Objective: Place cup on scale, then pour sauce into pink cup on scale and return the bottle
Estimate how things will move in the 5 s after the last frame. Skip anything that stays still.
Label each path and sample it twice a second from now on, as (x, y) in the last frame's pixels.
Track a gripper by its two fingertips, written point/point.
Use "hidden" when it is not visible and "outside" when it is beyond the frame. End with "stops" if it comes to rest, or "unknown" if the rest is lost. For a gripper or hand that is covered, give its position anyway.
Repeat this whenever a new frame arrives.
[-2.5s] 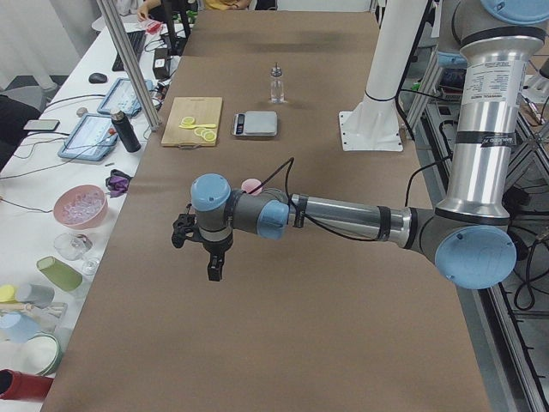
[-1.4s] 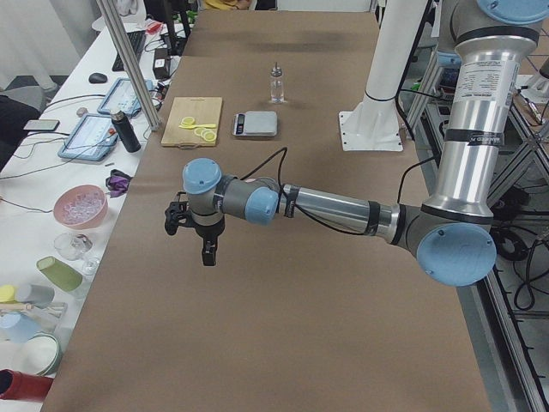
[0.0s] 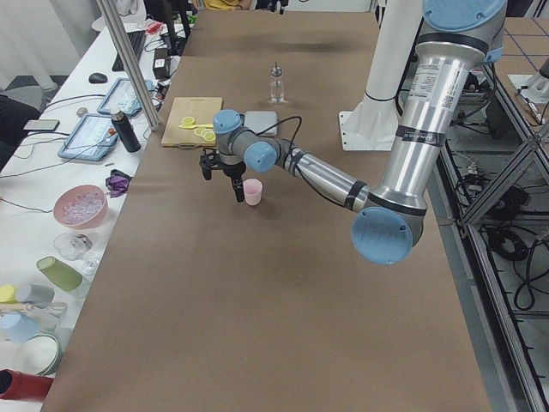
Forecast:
pink cup: (252, 191) (252, 192) (251, 193) (250, 193) (250, 193) (251, 186) (251, 171) (252, 156) (253, 140) (255, 125) (256, 115)
robot's left gripper: (240, 201)/(236, 182) (250, 203)/(247, 185) (258, 207)/(254, 189) (260, 205)/(256, 188) (260, 203)/(256, 191) (257, 198)/(257, 196) (256, 187)/(256, 187) (255, 162)/(255, 161) (257, 142)/(257, 142) (258, 127)/(257, 127) (263, 115)/(263, 114)
robot's right gripper: (281, 15)/(273, 12) (278, 23)/(269, 21) (278, 38)/(269, 36) (282, 51)/(273, 50) (281, 61)/(271, 59) (284, 68)/(273, 66) (285, 74)/(272, 69) (285, 79)/(272, 73) (288, 82)/(274, 76) stops

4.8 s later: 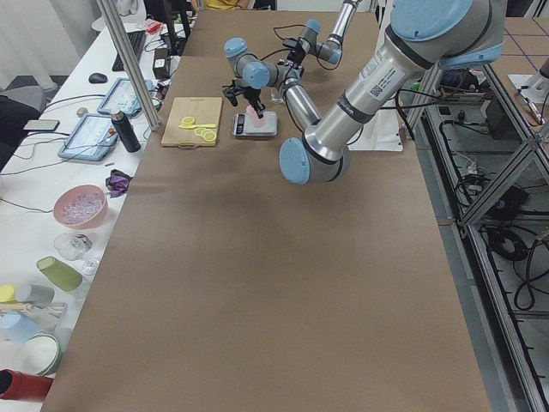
clear glass sauce bottle: (277, 85) (277, 85) (277, 85) (277, 85) (277, 85) (277, 85) (277, 85) (275, 84) (271, 81) (265, 76) (259, 72)
robot's left gripper: (261, 119)/(261, 119) (260, 114)/(260, 114) (259, 114)/(258, 114) (262, 115)/(262, 114) (265, 113)/(265, 113) (266, 114)/(264, 111) (265, 114)/(258, 103) (261, 116)/(255, 104) (251, 131)/(248, 116) (226, 162)/(227, 145) (203, 202)/(208, 183)
robot's right gripper: (288, 85)/(274, 80) (287, 85)/(273, 79) (283, 82)/(270, 76) (280, 82)/(267, 76) (279, 85)/(266, 78) (279, 85)/(266, 80) (278, 86)/(265, 81) (275, 86)/(266, 82) (267, 84)/(258, 79) (258, 82)/(249, 76) (258, 79)/(248, 72)

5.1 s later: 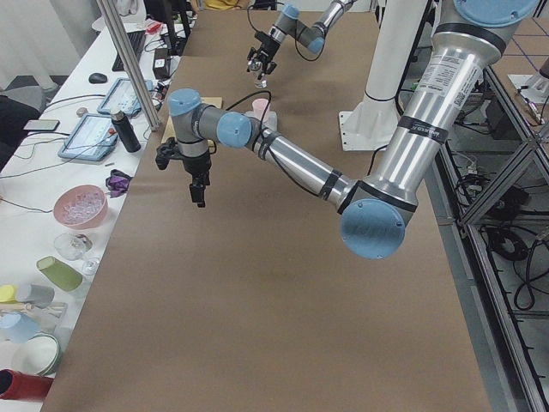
clear glass sauce bottle: (258, 71) (256, 72) (256, 73) (258, 75) (260, 78) (263, 80) (265, 81) (265, 80) (266, 79) (269, 79) (272, 80)
robot's left gripper: (202, 206)/(207, 186) (202, 230)/(207, 208) (209, 255)/(216, 231) (221, 273)/(230, 248) (229, 286)/(239, 260) (239, 299)/(248, 271) (238, 300)/(247, 272) (238, 299)/(246, 271) stops
robot's right gripper: (257, 80)/(248, 72) (255, 84)/(245, 76) (256, 85)/(246, 77) (260, 87)/(250, 78) (264, 89)/(254, 81) (265, 91)/(255, 82) (267, 92)/(257, 83) (266, 94)/(256, 85) (267, 91)/(257, 82) (270, 90)/(260, 81) (273, 91)/(263, 82)

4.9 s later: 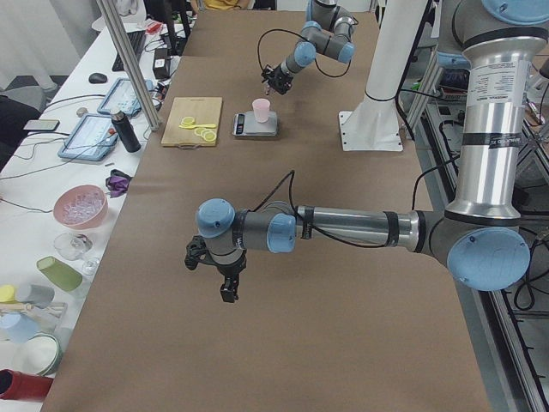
clear glass sauce bottle: (272, 80) (273, 81) (274, 81) (274, 81) (274, 81) (273, 80) (272, 78) (269, 76) (266, 66) (263, 56) (261, 49)
robot's left gripper: (235, 298)/(242, 269) (235, 299)/(242, 270) (227, 290)/(236, 262) (222, 289)/(231, 260) (222, 285)/(229, 256) (222, 285)/(229, 256) (222, 286)/(229, 256) (225, 288)/(231, 259) (226, 290)/(232, 261) stops
robot's right gripper: (273, 90)/(263, 82) (274, 90)/(264, 83) (275, 88)/(265, 80) (275, 87)/(265, 79) (276, 86)/(265, 79) (276, 86)/(265, 78) (273, 88)/(263, 80) (269, 85)/(259, 75) (265, 77)/(255, 67) (262, 66)/(252, 58) (261, 59)/(252, 51)

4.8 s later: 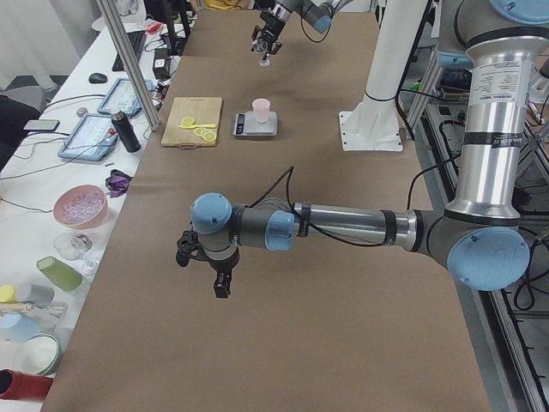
clear glass sauce bottle: (262, 50) (260, 47) (264, 45) (268, 41) (271, 40) (271, 41) (271, 42) stops
robot's right gripper: (262, 60)/(252, 52) (260, 56)/(250, 50) (265, 50)/(256, 45) (271, 44)/(261, 39) (274, 43)/(264, 38) (274, 42)/(264, 38) (271, 48)/(262, 44) (271, 49)/(262, 45) (271, 49)/(261, 44) (273, 48)/(262, 44) (277, 46)/(264, 41)

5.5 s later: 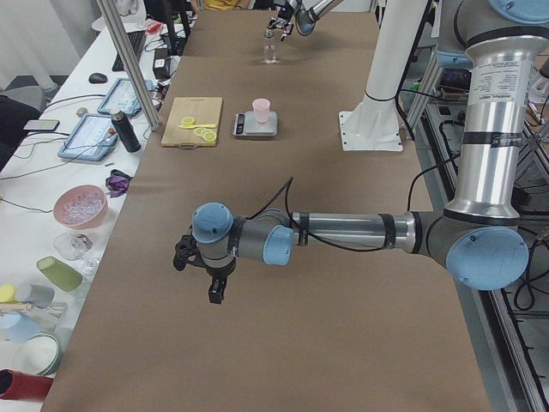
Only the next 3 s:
robot's right gripper: (281, 41)/(269, 36) (282, 29)/(271, 26) (275, 20)/(269, 17) (268, 18)/(266, 15) (261, 5)/outside outside outside

